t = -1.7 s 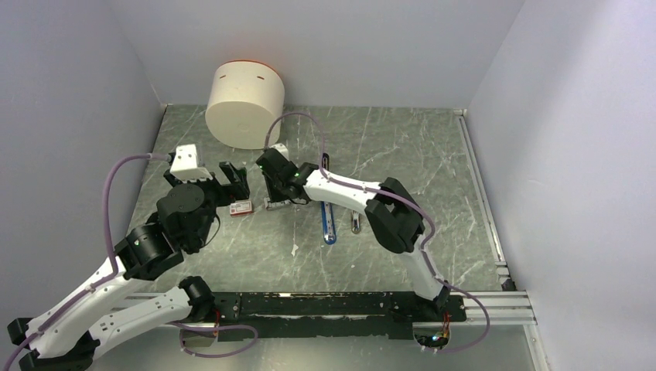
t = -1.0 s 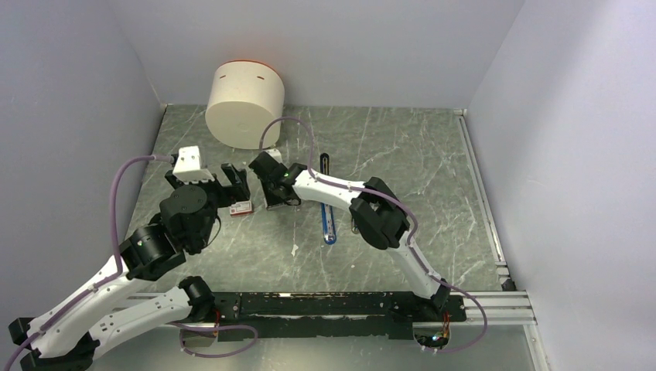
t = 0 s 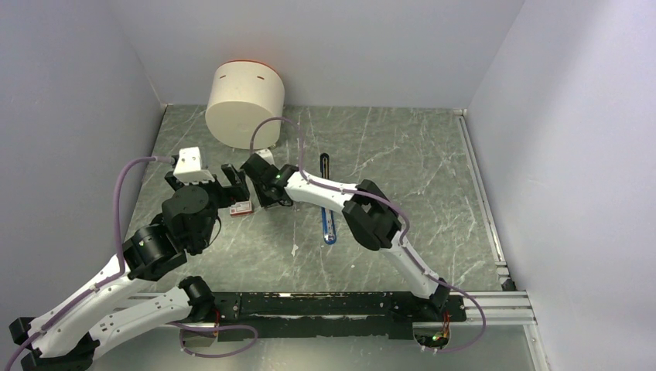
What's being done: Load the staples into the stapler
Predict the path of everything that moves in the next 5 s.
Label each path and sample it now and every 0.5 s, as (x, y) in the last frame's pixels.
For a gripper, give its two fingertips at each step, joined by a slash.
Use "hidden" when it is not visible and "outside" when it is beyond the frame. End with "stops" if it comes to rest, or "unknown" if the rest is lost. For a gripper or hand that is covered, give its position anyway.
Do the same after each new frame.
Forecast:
robot's right gripper: (265, 201)/(272, 199) (264, 200)/(271, 197) (264, 199)/(270, 197) (264, 199)/(268, 197) (267, 199)/(271, 198) (283, 206)/(287, 205) (300, 230)/(304, 229) (300, 239)/(304, 238) stops

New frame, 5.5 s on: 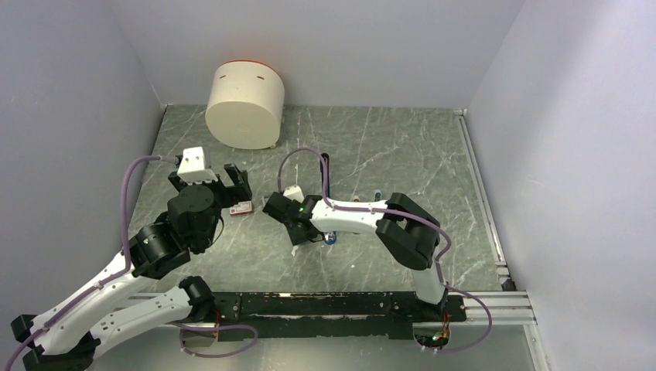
robot's left gripper: (210, 175)/(245, 170) (210, 175)/(245, 170) (211, 175)/(245, 170) (211, 175)/(245, 170) (212, 175)/(247, 171) (221, 176)/(256, 173) (227, 177)/(261, 174) stops
robot's right gripper: (299, 240)/(305, 238) (298, 239)/(303, 237) (298, 238)/(304, 236) (300, 236)/(303, 235) (316, 218)/(319, 217) (358, 208)/(362, 208) (355, 211)/(359, 211) stops

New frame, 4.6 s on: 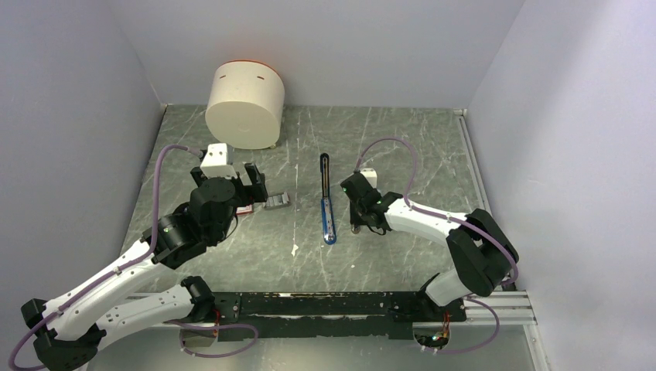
robot's left gripper: (229, 176)/(262, 174) (228, 176)/(262, 174) (228, 176)/(262, 174) (228, 176)/(262, 174) (228, 176)/(262, 174) (228, 176)/(261, 173) (224, 174)/(258, 170) (212, 173)/(245, 168) stops
robot's right gripper: (355, 217)/(358, 217) (354, 216)/(358, 216) (354, 217)/(357, 217) (353, 218)/(357, 218) (353, 218)/(357, 219) (350, 213)/(359, 213) (300, 195)/(314, 192) (272, 189)/(286, 186) (283, 189)/(294, 187) (286, 196)/(296, 193) (288, 206)/(298, 203)

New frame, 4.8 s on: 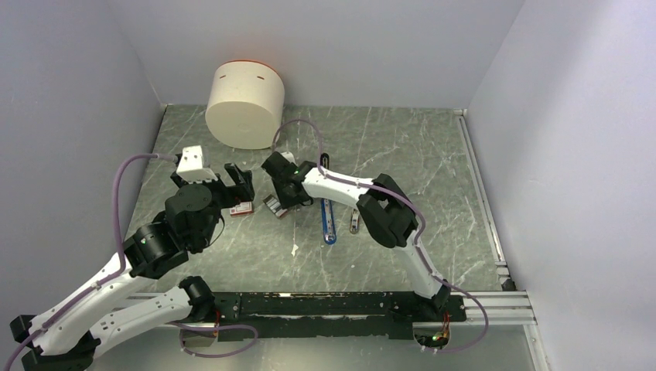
robot's right gripper: (287, 206)/(297, 202) (280, 197)/(286, 195) (275, 205)/(281, 202) (275, 207)/(280, 204) (274, 209)/(280, 205) (273, 209)/(282, 204) (273, 210)/(282, 204) (273, 208)/(280, 204) (273, 208)/(280, 204) stops

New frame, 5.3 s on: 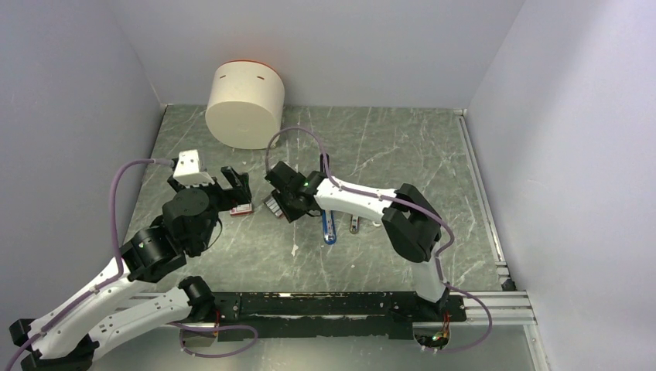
robot's right gripper: (290, 218)/(296, 214) (295, 241)/(301, 235) (293, 242)/(304, 233) (295, 232)/(305, 227) (299, 236)/(309, 231) (300, 242)/(311, 237) (299, 246)/(310, 240) (304, 247)/(316, 242) (303, 244)/(315, 240) stops

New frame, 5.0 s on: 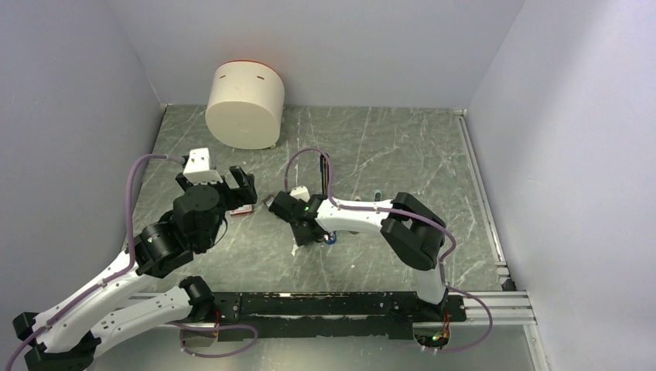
robot's right gripper: (304, 241)/(311, 239) (307, 239)/(310, 238) (308, 222)/(311, 221) (356, 198)/(360, 198) (383, 202)/(386, 202) (377, 204)/(381, 204) (376, 207)/(379, 207) stops

